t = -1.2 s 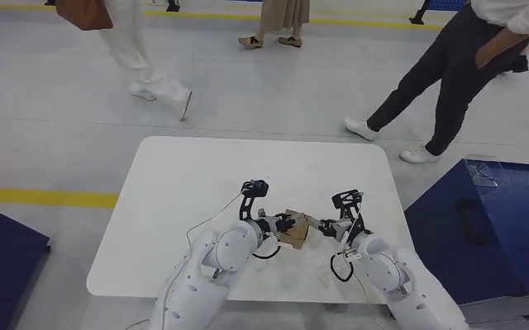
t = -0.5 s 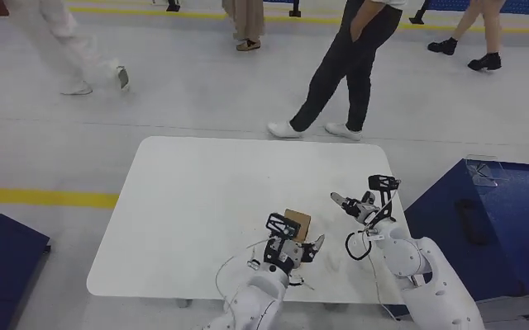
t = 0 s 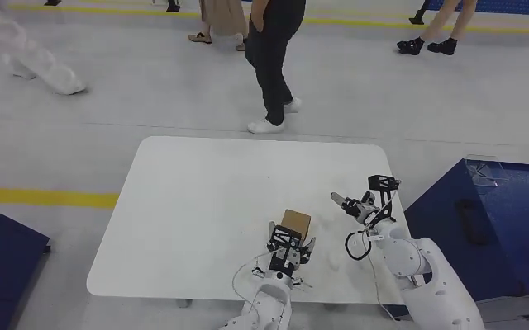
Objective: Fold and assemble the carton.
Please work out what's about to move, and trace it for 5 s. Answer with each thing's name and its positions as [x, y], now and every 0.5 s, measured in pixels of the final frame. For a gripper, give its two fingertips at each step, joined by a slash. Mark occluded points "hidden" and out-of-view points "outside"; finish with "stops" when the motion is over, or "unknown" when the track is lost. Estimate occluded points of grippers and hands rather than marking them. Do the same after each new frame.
brown cardboard carton: [293, 229] [293, 229] [295, 228] [298, 222] [299, 218] [295, 225] [293, 230] [295, 230] stops
robot's left gripper: [272, 223]/[317, 240] [274, 221]/[318, 236] [276, 221]/[314, 233] [283, 220]/[311, 229] [279, 214]/[301, 208] [278, 233]/[292, 216] [249, 222]/[281, 210] [262, 214]/[263, 214] [274, 217]/[275, 217] [281, 219]/[281, 219] [306, 219]/[306, 219]
robot's right gripper: [329, 195]/[363, 198] [329, 195]/[363, 198] [329, 195]/[363, 198] [329, 195]/[363, 198] [334, 192]/[367, 195] [336, 194]/[370, 198] [325, 210]/[361, 205] [313, 228]/[348, 216] [310, 229]/[345, 216] [310, 227]/[346, 214] [329, 211]/[365, 209]

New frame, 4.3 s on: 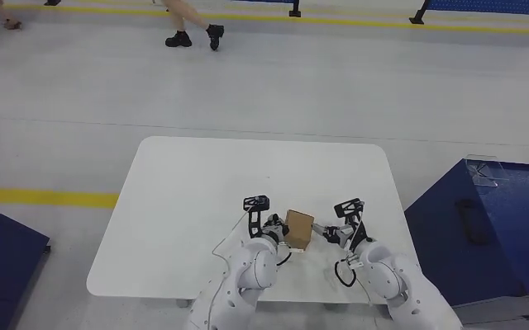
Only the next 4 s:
robot's left gripper: [280, 219]/[280, 219] [279, 206]/[280, 205] [315, 220]/[315, 221] [316, 221]/[317, 221] [313, 220]/[313, 220] [310, 219]/[310, 219] [305, 220]/[306, 220] [306, 210]/[306, 210] [277, 213]/[325, 218]
robot's right gripper: [310, 228]/[346, 215] [324, 216]/[360, 209] [329, 211]/[364, 209] stops

